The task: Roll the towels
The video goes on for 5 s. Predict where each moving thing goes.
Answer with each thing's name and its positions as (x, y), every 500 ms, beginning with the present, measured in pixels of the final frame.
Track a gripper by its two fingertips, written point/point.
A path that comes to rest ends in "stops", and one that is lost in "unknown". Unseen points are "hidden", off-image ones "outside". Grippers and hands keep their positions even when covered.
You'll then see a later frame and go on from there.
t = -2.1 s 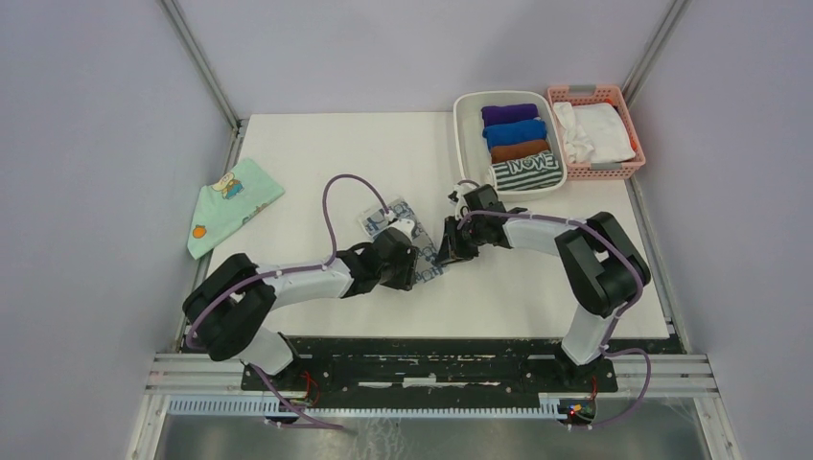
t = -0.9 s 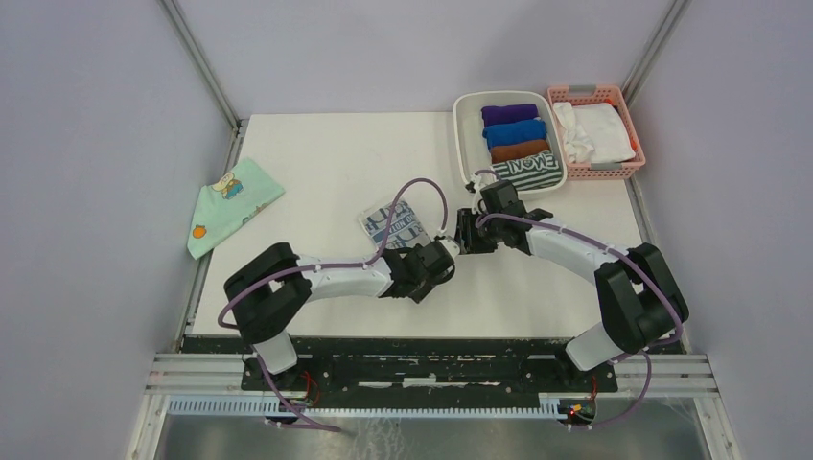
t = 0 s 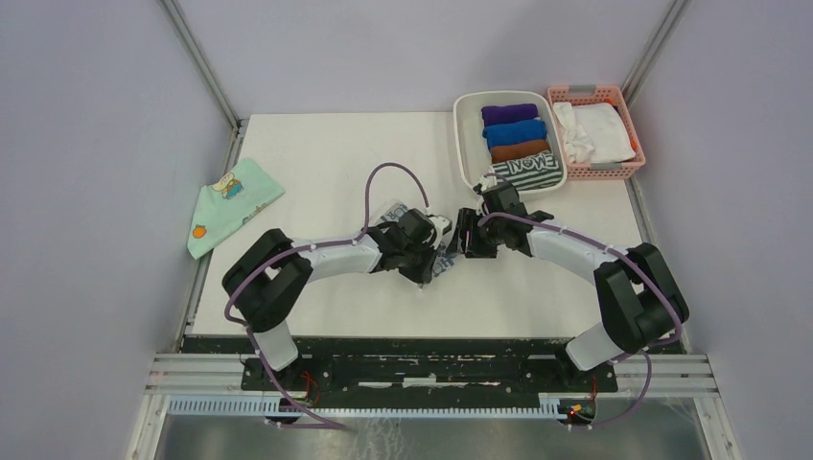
robot's left gripper: (429, 280)/(431, 280) (436, 278)/(437, 278) (435, 276)/(443, 279) (432, 269)/(450, 282) (432, 269)/(447, 284) (441, 275)/(441, 275) (433, 267)/(433, 267) stops
robot's right gripper: (447, 252)/(464, 255) (445, 257)/(463, 264) (453, 259)/(456, 260) (454, 257)/(454, 257) (456, 257)/(456, 257) (456, 256)/(456, 256) (457, 230)/(467, 240) (455, 246)/(464, 252) (448, 239)/(456, 246) (446, 236)/(454, 244) (450, 241)/(453, 244)

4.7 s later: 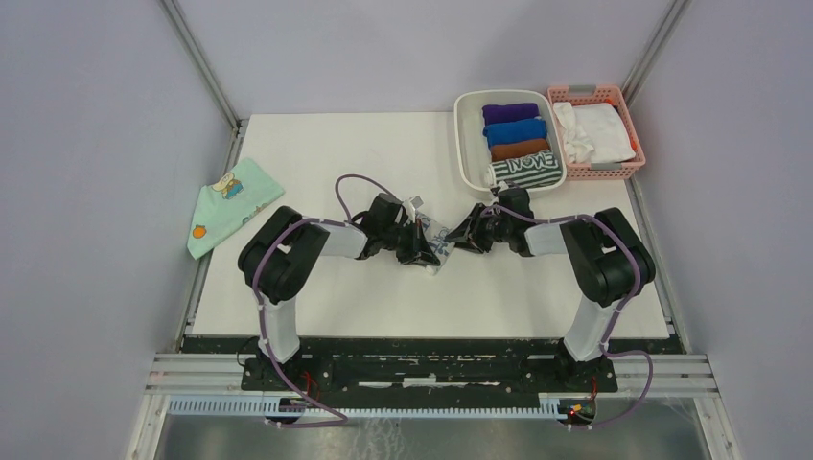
robot's left gripper: (438, 264)/(438, 264) (424, 270)/(428, 269) (415, 265)/(431, 270) (434, 263)/(448, 276) (443, 263)/(456, 277) (440, 261)/(453, 275) (437, 262)/(447, 272) (440, 267)/(442, 269) (438, 267)/(439, 267) (433, 269)/(433, 269) (432, 269)/(432, 268)

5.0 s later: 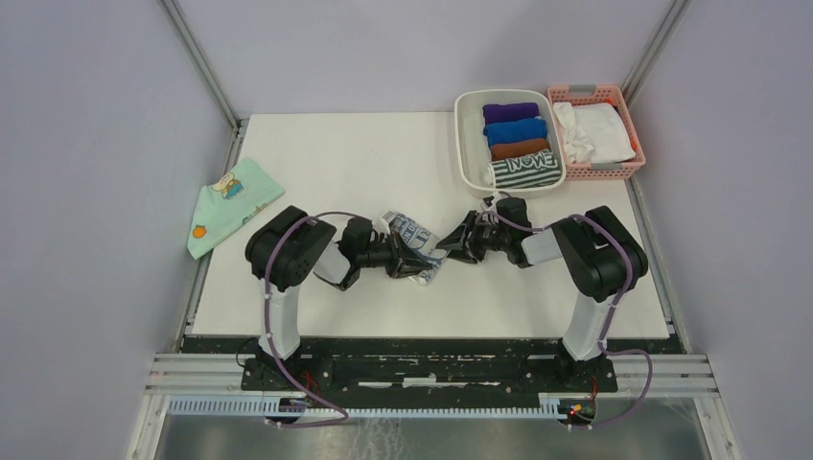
robot's left gripper: (432, 269)/(432, 268) (424, 269)/(429, 264) (432, 254)/(453, 259) (439, 271)/(453, 282) (439, 274)/(441, 275) (431, 263)/(433, 263) (429, 263)/(431, 262) (429, 264)/(430, 263) (422, 264)/(440, 262) (435, 261)/(454, 271) (438, 268)/(448, 276)
robot's right gripper: (438, 246)/(445, 254) (440, 251)/(443, 253) (452, 255)/(455, 256) (452, 257)/(456, 259) (448, 253)/(455, 257) (447, 240)/(460, 252) (438, 235)/(448, 246) (436, 239)/(441, 244) (447, 244)/(453, 247) stops

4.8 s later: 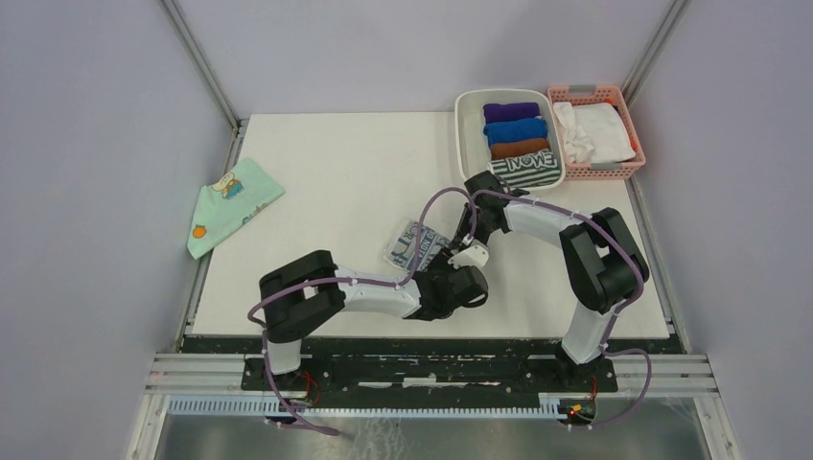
robot's left gripper: (434, 267)/(450, 278) (439, 271)/(444, 274) (421, 262)/(426, 263) (423, 264)/(425, 262) (423, 267)/(425, 265) (418, 262)/(440, 263) (429, 261)/(451, 272) (430, 269)/(439, 275) (424, 265)/(427, 266) (426, 260)/(427, 260) (428, 261)/(430, 259)
robot's right gripper: (450, 249)/(456, 252) (447, 247)/(454, 252) (442, 234)/(458, 246) (431, 232)/(444, 245) (427, 240)/(433, 245) (437, 245)/(443, 248) (440, 249)/(447, 252) (440, 249)/(447, 252) (433, 242)/(449, 251) (431, 237)/(446, 251) (431, 239)/(439, 247)

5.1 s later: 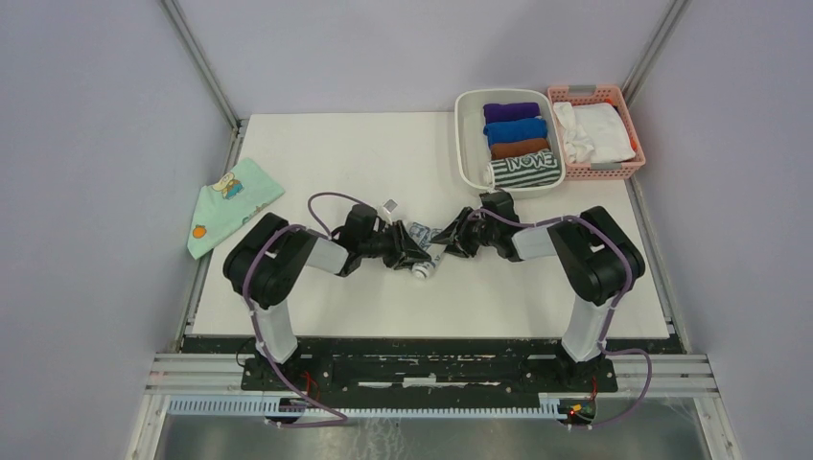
blue and white patterned towel: (424, 248) (428, 248) (431, 247) (433, 245) (436, 244) hidden hidden hidden (443, 247) hidden (440, 241)
robot's left gripper: (426, 262)/(431, 259) (426, 259)/(445, 262) (435, 264)/(453, 275) (429, 264)/(440, 272) (423, 258)/(430, 260) (430, 257)/(434, 256) (424, 261)/(438, 259) (428, 254)/(454, 263) (430, 262)/(447, 275) (427, 262)/(436, 267) (425, 258)/(432, 257)
robot's right gripper: (433, 241)/(439, 248) (440, 245)/(447, 250) stops

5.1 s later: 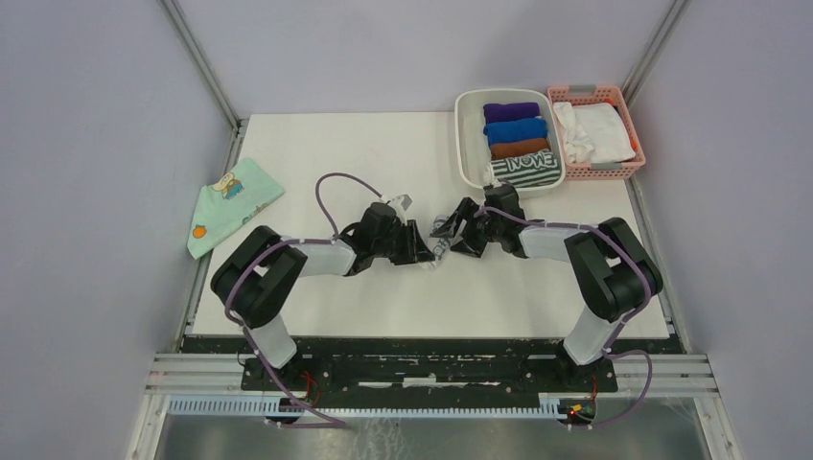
blue and white patterned towel: (440, 241) (441, 240) (451, 214) (467, 173) (477, 148) (476, 155) (475, 157) (476, 160) stops
robot's left gripper: (427, 258)/(433, 257) (436, 257)/(442, 256) (437, 257)/(447, 255) (387, 213)/(409, 209) (327, 210)/(356, 204) (325, 214)/(353, 208) stops
robot's right gripper: (434, 235)/(450, 248) (432, 233)/(446, 244) (436, 237)/(444, 242) (454, 182)/(462, 185) (474, 136)/(480, 140) (472, 156)/(479, 159) (469, 164)/(481, 166) (466, 164)/(484, 167) (470, 155)/(491, 158) (473, 141)/(496, 144) (465, 148)/(486, 151)

